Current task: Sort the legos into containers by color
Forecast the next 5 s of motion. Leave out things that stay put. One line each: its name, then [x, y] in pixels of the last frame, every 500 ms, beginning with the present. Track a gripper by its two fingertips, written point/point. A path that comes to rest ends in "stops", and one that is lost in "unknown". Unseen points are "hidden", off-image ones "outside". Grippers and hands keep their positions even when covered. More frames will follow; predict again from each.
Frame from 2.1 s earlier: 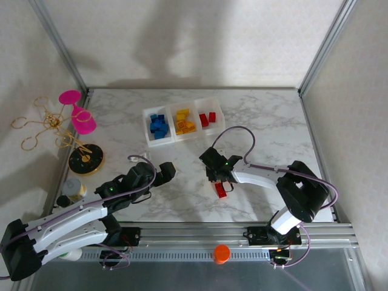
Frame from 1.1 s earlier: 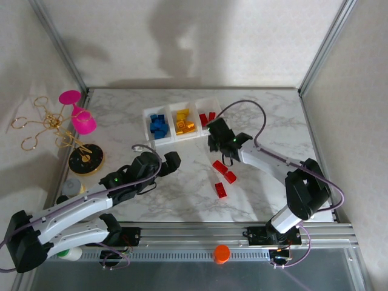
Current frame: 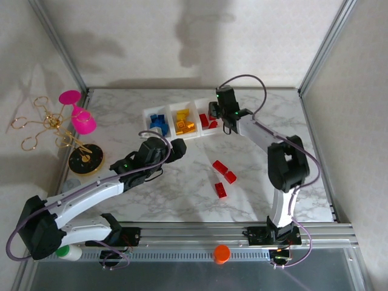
short red lego brick: [230, 177] [230, 177] [230, 177] hidden hidden hidden [212, 120] stops
robot's left gripper: [162, 149]/[181, 142] [166, 163]/[184, 158] [167, 173]/[186, 167] [167, 173]/[186, 168] [166, 171]/[185, 166] [165, 154]/[184, 147] [160, 146]/[179, 138] [161, 145]/[179, 136] [163, 145]/[181, 136] [165, 149]/[183, 140] [165, 149]/[183, 139]
robot's right gripper: [213, 107]/[222, 107] [224, 145]/[236, 146] [225, 175]/[239, 175] [227, 177]/[236, 177] [227, 169]/[233, 169] [218, 133]/[224, 133] [207, 111]/[217, 111] [213, 132]/[226, 131] [213, 162]/[228, 160] [209, 168]/[220, 166] [212, 169]/[219, 167]

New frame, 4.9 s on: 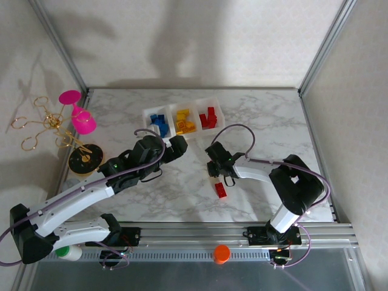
long red lego brick: hidden [209, 140] [204, 116] stops
robot's left gripper: [165, 150]/[183, 140] [163, 147]/[182, 138] [161, 143]/[181, 135] [159, 142]/[180, 134] [157, 160]/[176, 154] [160, 172]/[180, 168] [161, 174]/[181, 170] [161, 174]/[180, 170] [161, 163]/[182, 157] [152, 151]/[173, 144] [151, 150]/[172, 142]
robot's right gripper: [212, 169]/[219, 168] [208, 146]/[214, 146] [205, 110]/[212, 110] [205, 109]/[216, 109] [212, 141]/[226, 140] [214, 183]/[231, 181] [215, 191]/[228, 190] [218, 191]/[225, 190] [215, 160]/[221, 160] [213, 121]/[219, 121] [204, 107]/[214, 106]

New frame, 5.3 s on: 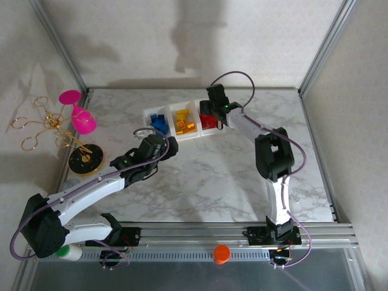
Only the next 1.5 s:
robot's left gripper: [151, 148]/[171, 140] [110, 143]/[132, 132] [97, 151]/[118, 141] [103, 144]/[124, 137]
robot's right gripper: [205, 106]/[220, 105] [250, 117]/[271, 123] [267, 136]/[287, 143] [261, 141]/[281, 143]

